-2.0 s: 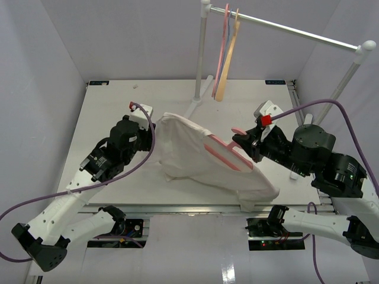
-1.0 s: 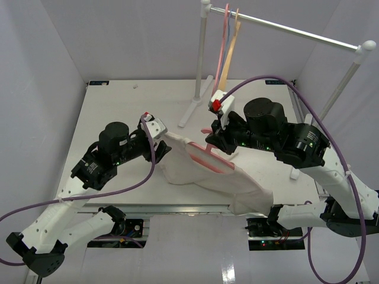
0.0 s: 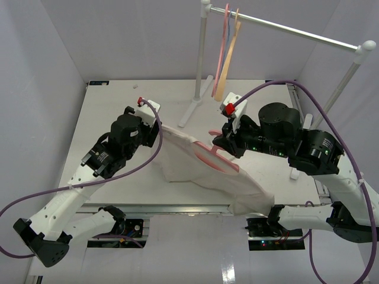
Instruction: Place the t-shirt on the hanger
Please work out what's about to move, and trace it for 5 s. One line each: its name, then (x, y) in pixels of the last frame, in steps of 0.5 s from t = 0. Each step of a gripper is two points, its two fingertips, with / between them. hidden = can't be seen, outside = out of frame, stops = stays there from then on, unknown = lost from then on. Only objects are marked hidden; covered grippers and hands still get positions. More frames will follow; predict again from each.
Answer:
white t-shirt: (210, 171) (210, 172) (207, 175) (206, 176) (210, 176) (211, 175) (197, 174) (189, 173) (188, 173) (194, 172) (205, 173)
pink plastic hanger: (216, 156) (212, 155) (205, 159) (203, 158) (201, 156) (201, 156) (197, 155) (192, 157) (190, 160) (194, 159) (204, 152)
robot's left gripper: (136, 120)/(153, 129) (150, 106)/(165, 122) (180, 127)/(185, 148) (184, 140)/(185, 159) (188, 154)/(188, 155) (188, 152)/(188, 157) (183, 154)/(183, 155) (179, 158)/(179, 159) (176, 161)/(176, 162) (181, 160)/(181, 161) (187, 129)/(192, 152)
robot's right gripper: (213, 141)/(213, 140) (209, 139)/(210, 138) (201, 142)/(201, 141) (197, 142)/(197, 141) (196, 142)/(197, 141) (195, 142)/(195, 141) (204, 169)/(210, 148) (214, 172)/(220, 149) (215, 175)/(219, 156) (217, 171)/(219, 165) (224, 169)/(225, 167)

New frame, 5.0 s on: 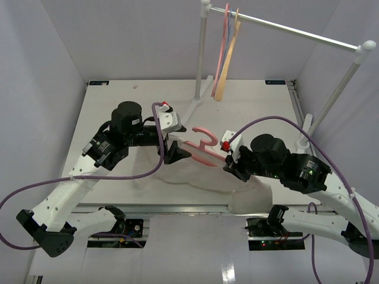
white t-shirt: (204, 173) (207, 170) (236, 149) (259, 116) (274, 108) (274, 112) (276, 109) (276, 108) (279, 101) (283, 100) (283, 103)
pink plastic hanger: (203, 152) (221, 154) (255, 120) (284, 78) (304, 62) (305, 70) (309, 69) (307, 69) (308, 61) (313, 58) (313, 59)
robot's left gripper: (187, 131)/(192, 154) (172, 116)/(189, 126) (165, 130)/(183, 133) (164, 147)/(181, 146) (165, 146)/(181, 145) (166, 149)/(182, 148) (165, 148)/(181, 148) (166, 147)/(183, 146) stops
robot's right gripper: (224, 168)/(224, 167) (237, 175)/(238, 175) (257, 150)/(258, 150) (275, 109)/(277, 110) (291, 93)/(293, 94) (290, 98)/(291, 98) (292, 98)/(293, 98) (292, 97)/(294, 98) (292, 90)/(294, 91) (300, 85)/(301, 85) (293, 84)/(300, 87)

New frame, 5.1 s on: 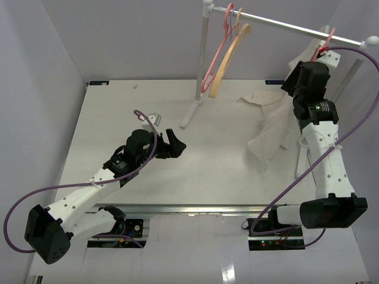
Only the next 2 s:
robot's left gripper: (169, 145)/(185, 145) (173, 127)/(190, 128) (161, 116)/(179, 119) (161, 133)/(178, 137) (161, 148)/(177, 153)
robot's right gripper: (292, 81)/(305, 87) (294, 81)/(317, 91) (284, 96)/(308, 101) (231, 105)/(252, 103) (214, 149)/(234, 142)

